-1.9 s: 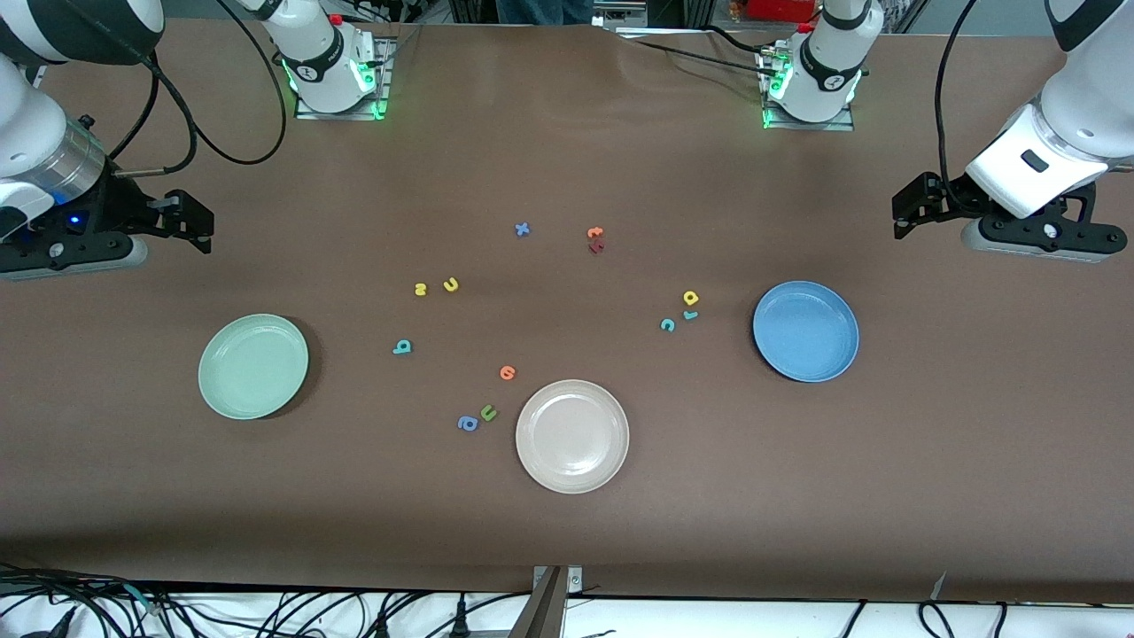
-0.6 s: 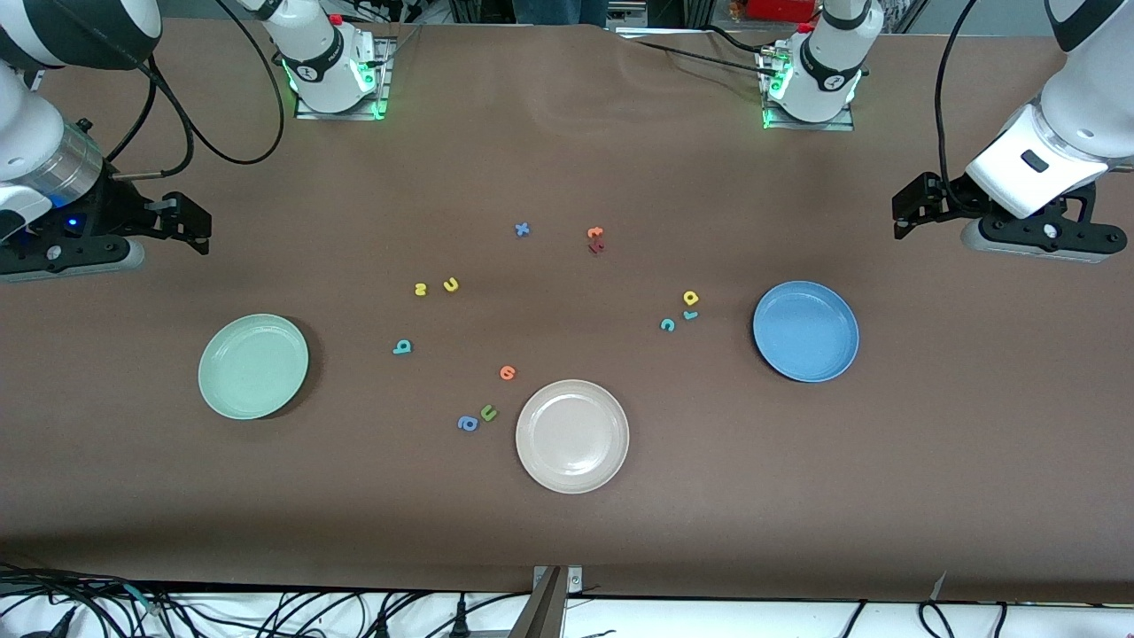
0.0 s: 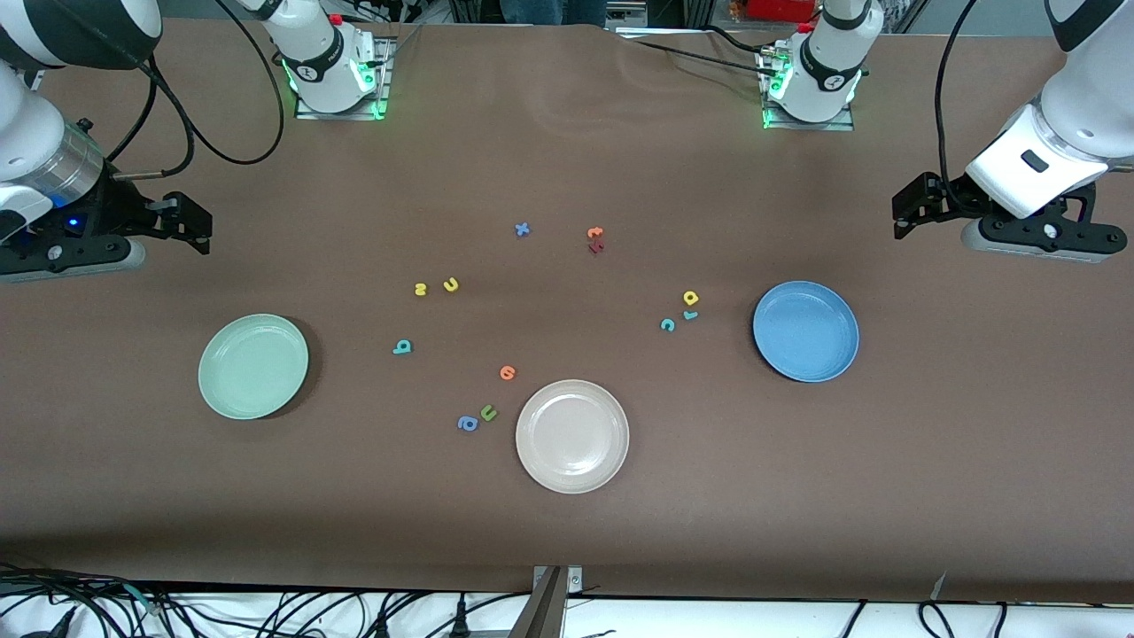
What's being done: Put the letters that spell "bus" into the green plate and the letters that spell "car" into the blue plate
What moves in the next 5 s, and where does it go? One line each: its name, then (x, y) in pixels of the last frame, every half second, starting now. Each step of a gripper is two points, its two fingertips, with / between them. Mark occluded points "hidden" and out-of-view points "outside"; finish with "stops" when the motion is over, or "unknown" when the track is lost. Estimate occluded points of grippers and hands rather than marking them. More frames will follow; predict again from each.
robot's right gripper: (128, 258)/(203, 250) (128, 258)/(204, 250) (129, 258)/(204, 249) (130, 258)/(205, 249) (130, 258)/(206, 249) (131, 258)/(206, 249) (134, 258)/(209, 249) (139, 259)/(214, 249) (142, 260)/(216, 250) (142, 260)/(217, 249) (152, 261)/(224, 248)

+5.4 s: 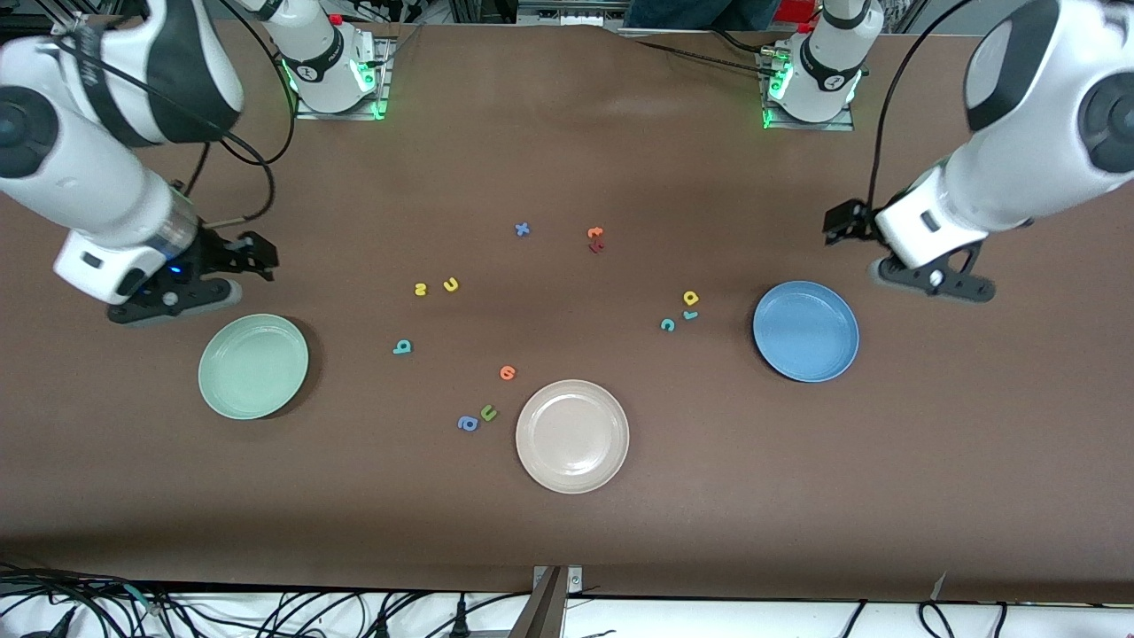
yellow letter a: (689, 298) (689, 298) (689, 298) hidden (689, 298) hidden hidden hidden (785, 331) stops
robot's left gripper: (832, 238)/(893, 252) (735, 286)/(786, 305) (700, 287)/(742, 311) (682, 288)/(717, 317) (674, 281)/(705, 310) (682, 291)/(693, 302) (712, 294)/(723, 303) (784, 314)/(798, 322) (747, 307)/(787, 333) (690, 298)/(730, 323) (678, 302)/(709, 324)
robot's right gripper: (200, 291)/(266, 276) (273, 307)/(334, 298) (317, 332)/(370, 333) (342, 349)/(393, 345) (343, 370)/(385, 341) (359, 377)/(377, 332) (389, 373)/(398, 328) (401, 370)/(409, 327) stops

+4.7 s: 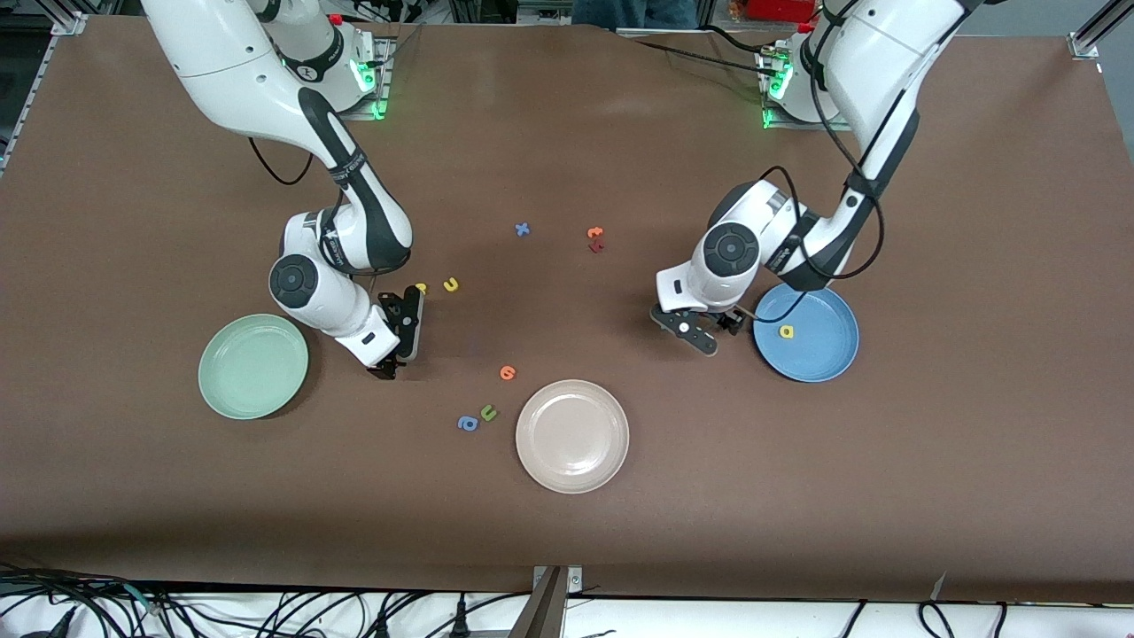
robot's left gripper: (681, 299)/(718, 324) (680, 305)/(705, 323) (689, 315)/(696, 320) (697, 323)/(704, 327) (772, 344)/(780, 349) (793, 337)/(816, 352) (723, 314)/(768, 339) (654, 303)/(698, 322) (652, 316)/(696, 327) (654, 318)/(683, 325) (660, 324)/(674, 327)
robot's right gripper: (401, 365)/(406, 328) (401, 358)/(404, 337) (401, 356)/(403, 340) (399, 357)/(402, 341) (351, 349)/(358, 333) (245, 344)/(256, 330) (244, 353)/(257, 342) (235, 358)/(264, 336) (314, 328)/(349, 317) (389, 291)/(425, 297) (395, 278)/(434, 282)

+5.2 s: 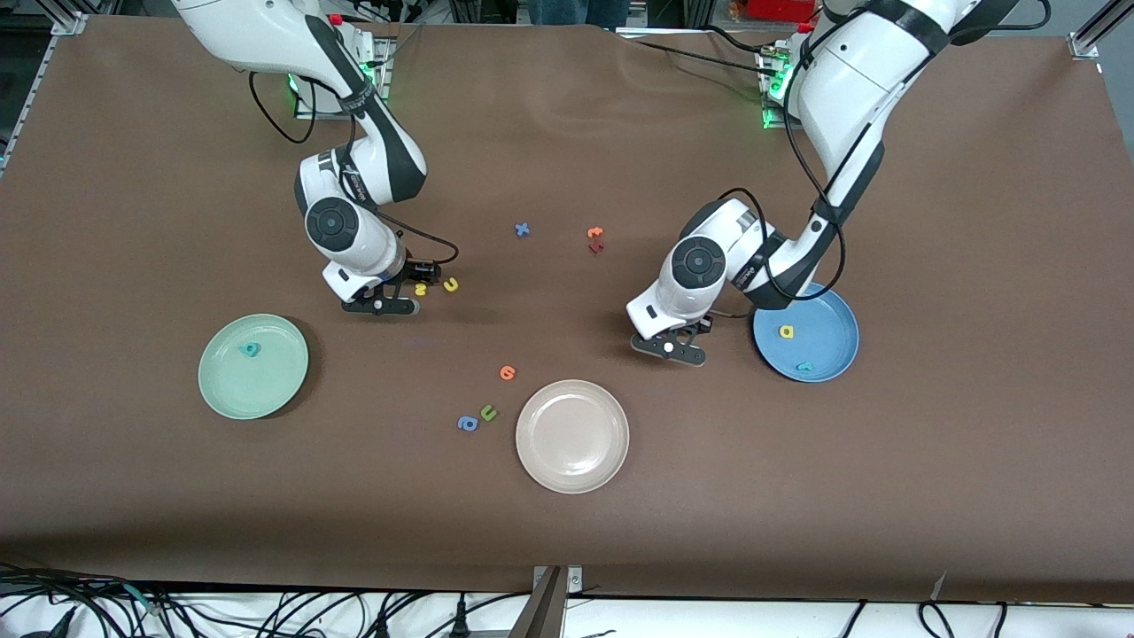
yellow letter s: (420, 289) (420, 289) (420, 289) (420, 289) (418, 290) (401, 296) hidden hidden hidden hidden (262, 346)
robot's left gripper: (662, 325)/(675, 328) (709, 331)/(723, 333) (802, 330)/(816, 335) (792, 317)/(827, 331) (823, 296)/(882, 316) (902, 282)/(974, 298) (895, 245)/(967, 248) (902, 227)/(972, 230) stops
robot's right gripper: (395, 279)/(429, 281) (397, 280)/(429, 280) (400, 281)/(431, 281) (402, 283)/(428, 282) (409, 286)/(422, 285) (406, 288)/(416, 288) (331, 309)/(341, 307) (266, 321)/(277, 317) (247, 340)/(259, 335) (255, 342)/(295, 330) (375, 310)/(422, 308)

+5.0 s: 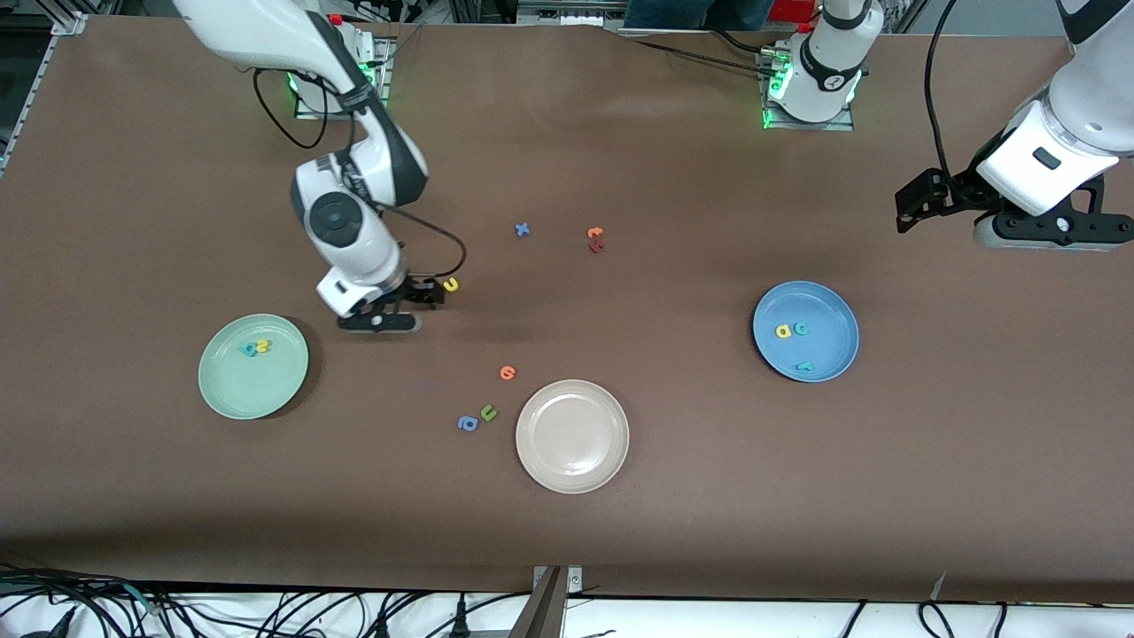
yellow letter u: (450, 284) hidden hidden hidden hidden hidden hidden hidden (259, 353) stops
robot's right gripper: (382, 306)/(429, 306) (417, 295)/(459, 276) (432, 304)/(460, 276) (433, 302)/(458, 279) (439, 298)/(452, 286) (438, 299)/(447, 290) (353, 332)/(363, 323) (247, 351)/(259, 342) (232, 355)/(258, 337) (222, 357)/(256, 335) (178, 307)/(223, 286)

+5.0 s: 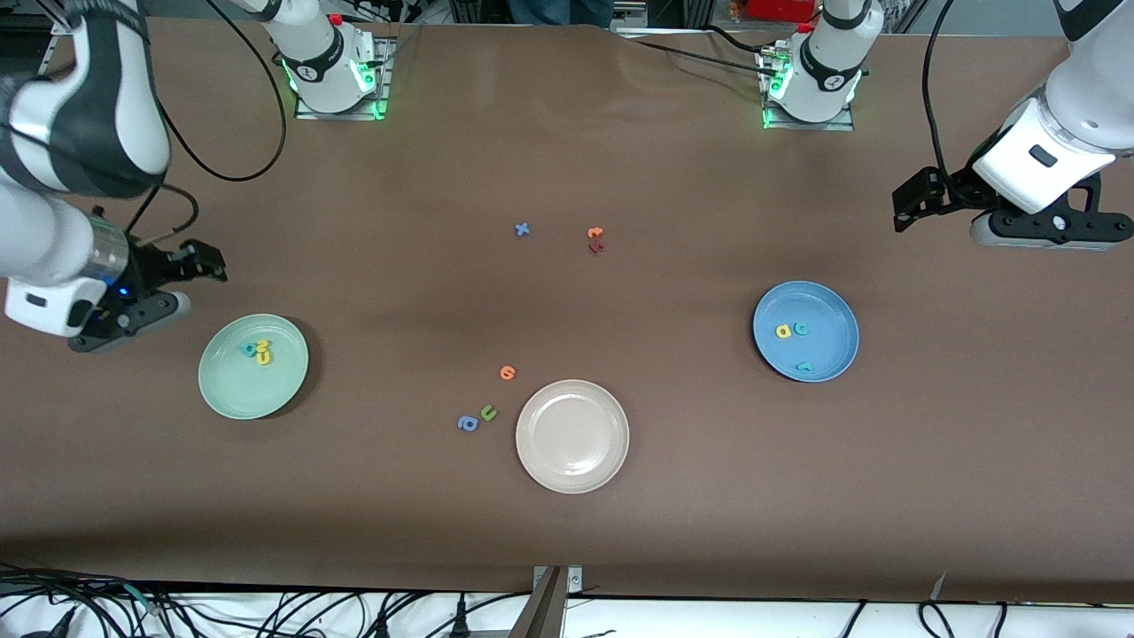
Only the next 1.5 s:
robot's right gripper: (173, 301)/(221, 280) (166, 240)/(231, 225) (141, 232)/(211, 224) unknown

